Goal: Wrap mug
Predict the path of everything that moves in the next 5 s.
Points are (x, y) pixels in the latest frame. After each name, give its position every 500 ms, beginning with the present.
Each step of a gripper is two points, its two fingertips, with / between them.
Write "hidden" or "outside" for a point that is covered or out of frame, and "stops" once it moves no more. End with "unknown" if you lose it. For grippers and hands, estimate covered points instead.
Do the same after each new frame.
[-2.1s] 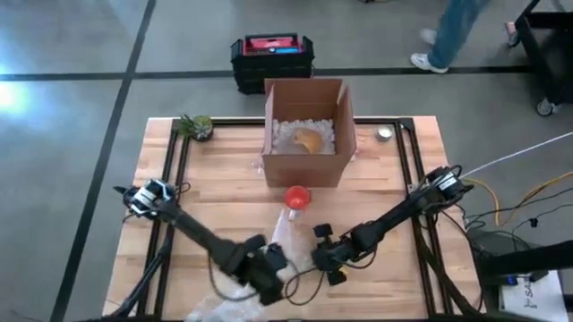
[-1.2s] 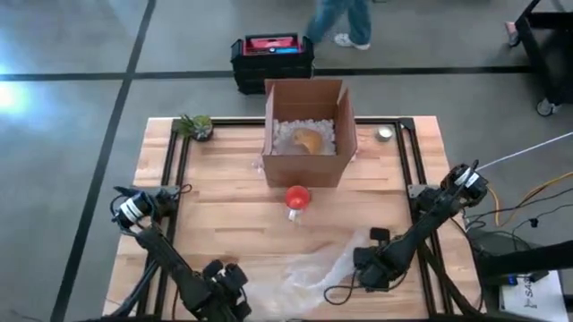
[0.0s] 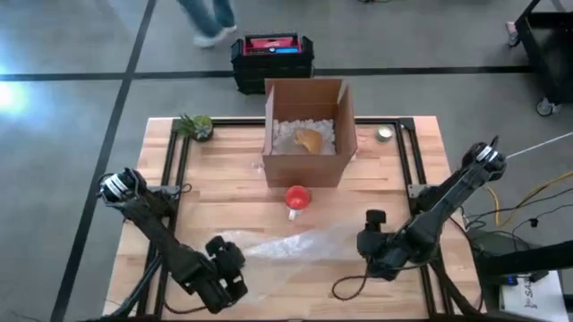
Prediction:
clear bubble wrap sheet: (288, 255) (282, 255) (279, 255) (280, 256) (294, 273) (291, 270) (288, 268) (286, 266) stops
left gripper: (239, 254)/(237, 258) (248, 252)/(246, 256) (255, 250)/(253, 253) (261, 252)/(259, 256) (261, 250)/(260, 254) (256, 250)/(254, 253) (250, 249)/(248, 253) (244, 249)/(243, 252) (245, 243)/(240, 257) (250, 242)/(246, 254) (255, 242)/(253, 249)
right gripper: (359, 241)/(360, 245) (343, 240)/(344, 244) (338, 234)/(339, 239) (347, 232)/(348, 236) (370, 271)/(371, 276) (364, 265)/(365, 270) (358, 260)/(359, 265) (352, 254)/(353, 259) (349, 248)/(352, 263) (331, 230)/(335, 245) (309, 209)/(315, 221)

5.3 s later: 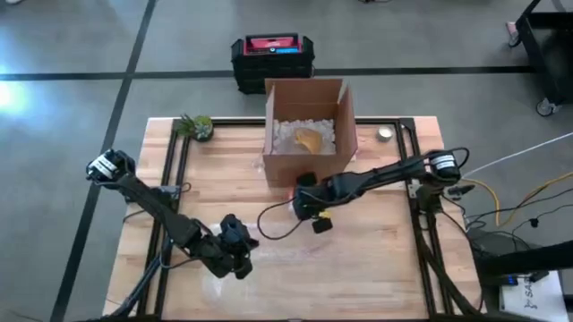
red and white mug: (297, 200) (301, 230) (300, 251) (300, 254) (298, 255) stops
clear bubble wrap sheet: (285, 265) (285, 265) (285, 265) (285, 265) (285, 265) (285, 265) (285, 265) (281, 264) (268, 262) (262, 263) (257, 265)
left gripper: (259, 241)/(257, 246) (260, 240)/(259, 244) (262, 239)/(260, 243) (262, 239)/(261, 243) (263, 238)/(261, 242) (263, 237)/(261, 241) (265, 236)/(263, 241) (268, 236)/(266, 240) (271, 237)/(269, 241) (283, 245)/(282, 249) (295, 253)/(294, 257)
right gripper: (296, 197)/(303, 207) (302, 232)/(305, 238) (302, 252)/(305, 258) (303, 251)/(308, 260) (328, 241)/(333, 255) (366, 230)/(370, 248) (365, 240)/(368, 257) (352, 253)/(353, 258) (311, 246)/(312, 250) (303, 251)/(304, 255) (295, 257)/(296, 260)

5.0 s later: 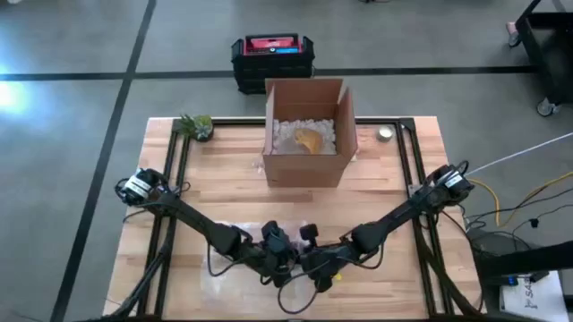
right gripper: (295, 257)/(296, 260) (309, 253)/(313, 263) (324, 249)/(330, 266) (308, 254)/(310, 260) (304, 251)/(306, 255) (303, 252)/(304, 256) (299, 255)/(301, 258) (296, 256)/(298, 260) (294, 256)/(297, 261) (298, 247)/(301, 256) (305, 234)/(310, 248)

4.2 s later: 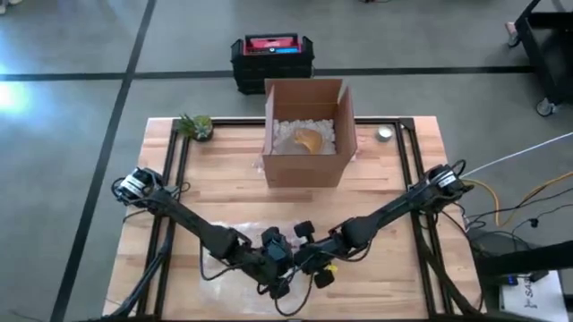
left gripper: (292, 257)/(290, 263) (295, 256)/(294, 261) (298, 256)/(296, 260) (298, 256)/(296, 260) (298, 255)/(296, 260) (300, 246)/(297, 252) (302, 247)/(299, 252) (302, 248)/(300, 254) (300, 247)/(296, 259) (291, 247)/(287, 268) (295, 253)/(291, 269)
right gripper: (294, 256)/(296, 261) (301, 242)/(305, 253) (305, 232)/(310, 247) (298, 241)/(302, 251) (294, 250)/(296, 256) (294, 251)/(296, 257) (296, 249)/(300, 257) (299, 245)/(305, 258) (297, 250)/(302, 262) stops

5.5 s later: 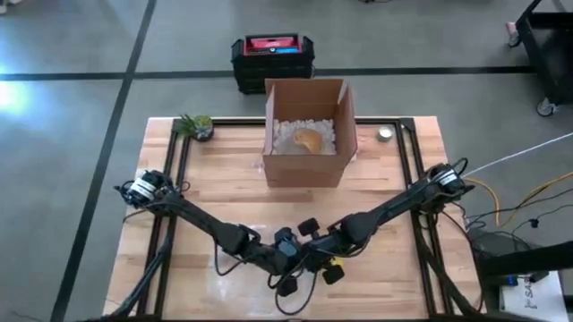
clear bubble wrap sheet: (259, 270) (259, 271) (260, 271) (260, 271) (260, 271) (262, 274) (264, 275) (264, 274) (263, 269) (263, 264) (264, 260)
left gripper: (300, 255)/(297, 261) (298, 244)/(296, 250) (296, 233)/(295, 239) (302, 244)/(299, 250) (302, 244)/(297, 256) (299, 247)/(293, 265) (299, 253)/(295, 265) (299, 256)/(297, 262) stops

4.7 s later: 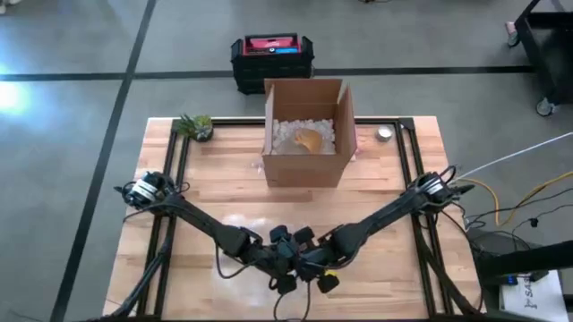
clear bubble wrap sheet: (263, 261) (264, 259) (263, 260) (263, 259) (263, 256) (264, 254) (265, 254) (265, 254) (267, 254) (278, 254) (292, 255)
left gripper: (299, 254)/(296, 259) (299, 254)/(296, 259) (298, 255)/(295, 260) (297, 256)/(295, 262) (298, 255)/(295, 260) (296, 252)/(294, 262) (279, 242)/(278, 262) (241, 236)/(236, 254) (231, 241)/(226, 254) (259, 245)/(257, 249) (297, 249)/(295, 253)
right gripper: (296, 258)/(301, 267) (299, 256)/(304, 265) (299, 247)/(303, 256) (298, 253)/(302, 261) (298, 257)/(302, 265) (308, 250)/(312, 261) (332, 237)/(336, 249) (342, 239)/(344, 248) (335, 244)/(337, 249) (327, 251)/(328, 254) (326, 252)/(328, 255)

